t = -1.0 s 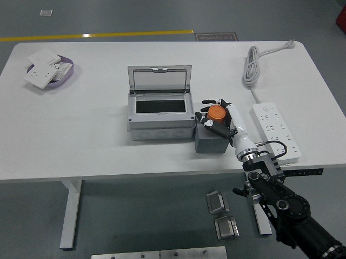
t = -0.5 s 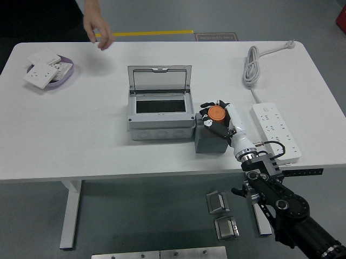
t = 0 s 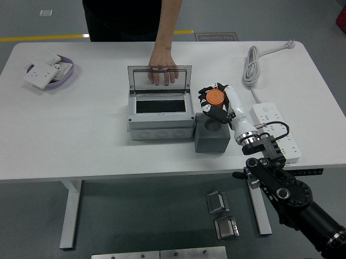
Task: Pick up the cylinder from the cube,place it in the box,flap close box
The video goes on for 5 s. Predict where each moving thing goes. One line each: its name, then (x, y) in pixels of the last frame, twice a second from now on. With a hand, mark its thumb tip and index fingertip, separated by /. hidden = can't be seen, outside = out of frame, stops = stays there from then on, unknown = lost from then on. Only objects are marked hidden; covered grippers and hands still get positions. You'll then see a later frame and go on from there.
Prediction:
orange cylinder: (215, 100) (176, 92) (174, 94) (171, 93) (169, 99) (153, 104) (149, 106) stops
white and black robot hand: (203, 105)/(199, 92) (165, 101)/(160, 90) (166, 105)/(159, 93) (163, 104)/(155, 93) (156, 105)/(150, 88) (135, 101)/(132, 82) (132, 67)/(133, 47) (142, 57)/(145, 38) (157, 63)/(159, 46) (161, 76)/(163, 59) (151, 89)/(151, 71)
human hand on the right: (151, 82)/(157, 85) (152, 70)/(156, 87) (154, 70)/(156, 87) (155, 70)/(155, 87) (155, 70)/(155, 85) (155, 69)/(156, 84) (198, 68)/(201, 81) (167, 88)/(169, 101) (168, 79)/(170, 90) (156, 69)/(162, 78) (151, 70)/(156, 80)
human hand on the left: outside (90, 26)/(88, 31) (90, 26)/(86, 31) (90, 11)/(91, 21) outside outside outside outside (97, 6)/(94, 9) (98, 12)/(96, 16) (93, 19)/(93, 23)

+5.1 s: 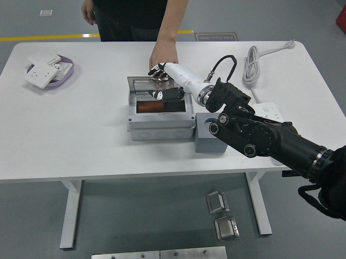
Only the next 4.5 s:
transparent hinged box lid: (159, 84) (159, 87) (159, 91) (161, 101) stops
white and black robot hand: (149, 91)/(148, 74) (157, 96)/(157, 78) (163, 106)/(158, 86) (165, 109)/(159, 90) (170, 97)/(169, 79) (208, 69)/(211, 52) (247, 57)/(254, 41) (269, 62)/(278, 47) (263, 70)/(273, 56) (256, 77)/(266, 64)
human hand on the right: (150, 71)/(155, 80) (148, 74)/(155, 84) (150, 74)/(156, 88) (147, 71)/(157, 88) (106, 70)/(118, 68) outside outside outside outside outside
human hand on the left: (92, 21)/(92, 25) (94, 18)/(94, 22) (92, 20)/(92, 24) (47, 13)/(49, 18) outside outside outside outside outside outside

